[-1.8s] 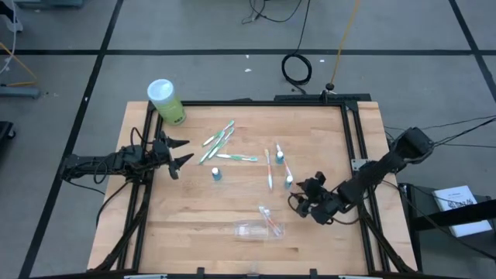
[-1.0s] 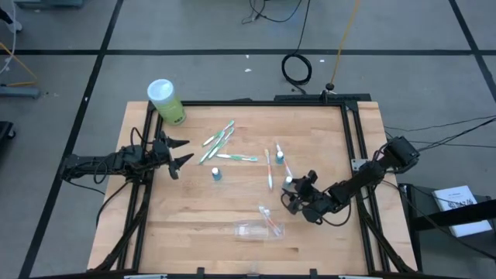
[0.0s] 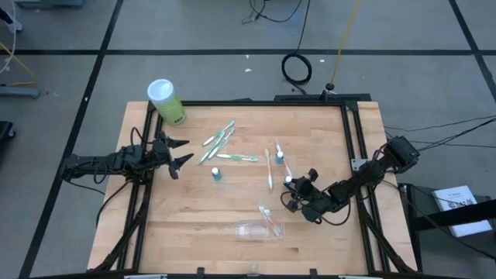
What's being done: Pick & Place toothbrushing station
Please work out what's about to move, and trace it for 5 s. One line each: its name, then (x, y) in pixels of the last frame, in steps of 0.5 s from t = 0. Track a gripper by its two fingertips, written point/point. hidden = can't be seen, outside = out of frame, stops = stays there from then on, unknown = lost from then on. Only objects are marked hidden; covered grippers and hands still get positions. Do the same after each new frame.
small teal bottle with white cap: (288, 182) (283, 180) (284, 192) (284, 199) (284, 201) (284, 201) (284, 201) (284, 200) (284, 198) stops
robot's left gripper: (190, 142)/(194, 154) (190, 142)/(194, 154) (190, 142)/(194, 154) (187, 137)/(189, 147) (196, 145)/(194, 155) (250, 158)/(249, 172) (281, 181)/(279, 197) (290, 186)/(288, 202) stops
robot's right gripper: (284, 182)/(287, 179) (278, 179)/(281, 175) (279, 181)/(281, 176) (281, 203)/(280, 197) (282, 206)/(281, 200) (282, 205)/(281, 200) (282, 205)/(281, 200) (282, 205)/(281, 200) (280, 201)/(279, 196) stops

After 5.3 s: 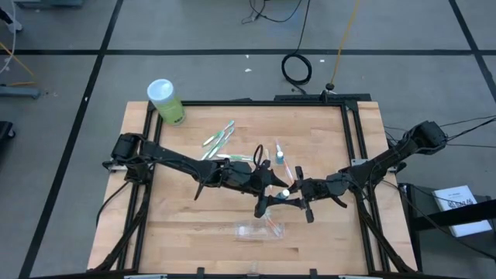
small teal bottle with white cap: (282, 195) (283, 195) (283, 196) (282, 197) (282, 198) (274, 204) (257, 221) (252, 231) (257, 231) stops
robot's left gripper: (288, 185)/(288, 199) (290, 191)/(290, 198) (290, 192)/(290, 199) (290, 192)/(289, 199) (290, 193)/(289, 198) (287, 194)/(286, 200) (260, 221)/(257, 228) (260, 230)/(258, 237) (263, 228)/(261, 234) stops
robot's right gripper: (279, 200)/(278, 195) (279, 200)/(278, 195) (279, 201)/(278, 196) (279, 202)/(278, 197) (279, 202)/(278, 197) (282, 206)/(279, 193) (295, 204)/(292, 190) stops

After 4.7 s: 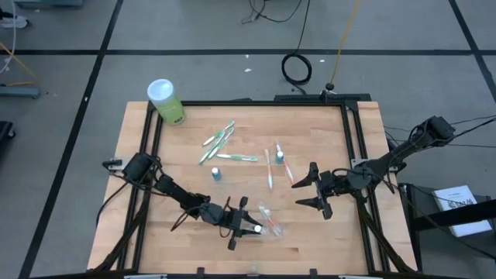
orange and white toothbrush: (284, 163) (284, 163) (284, 163) (284, 163) (284, 163) (284, 163) (284, 163) (284, 163) (284, 163) (286, 162) (295, 173)
robot's left gripper: (262, 227)/(261, 233) (262, 224)/(261, 232) (263, 222)/(261, 234) (264, 221)/(262, 233) (253, 211)/(250, 223) (242, 197)/(243, 207) (242, 208)/(242, 219) (243, 204)/(243, 215) (246, 195)/(246, 205) stops
robot's right gripper: (295, 201)/(292, 187) (295, 201)/(292, 187) (295, 201)/(292, 187) (295, 201)/(292, 187) (295, 201)/(292, 188) (294, 198)/(292, 185) (294, 198)/(292, 185) (289, 175)/(294, 165) (283, 170)/(290, 163) (286, 167)/(290, 163) (299, 177)/(300, 176)

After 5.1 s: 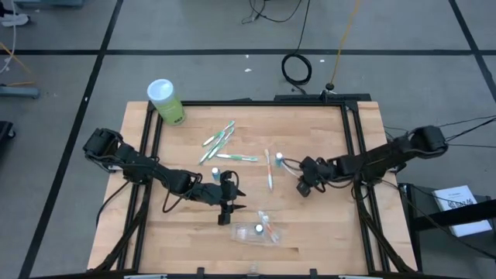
orange and white toothbrush: (297, 176) (301, 184) (301, 185) (302, 186) (303, 188) (301, 188) (296, 188) (284, 198) (276, 230) (270, 242) (267, 241)
robot's right gripper: (303, 182)/(304, 181) (305, 190)/(307, 186) (303, 180)/(307, 172) (295, 179)/(299, 171) (292, 181)/(295, 174) (293, 180)/(294, 176) (294, 179)/(294, 179) (278, 196)/(278, 195) (274, 237)/(274, 237) (263, 241)/(263, 241) (262, 241)/(262, 241)

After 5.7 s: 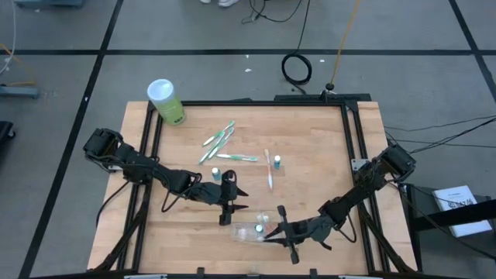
orange and white toothbrush: (264, 239) (260, 237) (256, 235) (252, 233) (257, 242) (262, 241) (264, 238) (265, 235) stops
robot's right gripper: (263, 240)/(263, 239) (263, 245)/(261, 236) (254, 244)/(252, 234) (251, 240)/(249, 231) (254, 245)/(253, 244) (257, 244)/(257, 244) (263, 237)/(263, 237) (263, 240)/(261, 233) (268, 240)/(264, 229) (277, 188)/(281, 179) (271, 182)/(275, 175)

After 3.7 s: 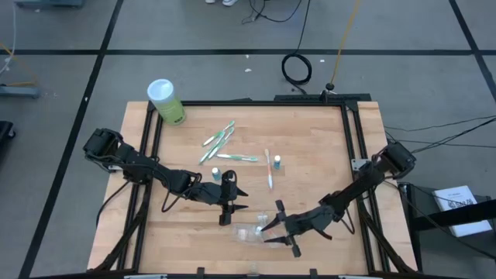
orange and white toothbrush: (269, 170) (269, 170) (269, 170) (269, 170) (267, 170) (288, 186) (298, 194) (304, 196) stops
robot's right gripper: (264, 241)/(261, 231) (271, 226)/(269, 215) (275, 184)/(279, 176) (267, 183)/(271, 176) (273, 187)/(276, 181) (301, 194)/(303, 191) (311, 203)/(312, 200) (313, 204)/(317, 197) (316, 208)/(320, 201) (306, 202)/(308, 195) (298, 192)/(301, 185)

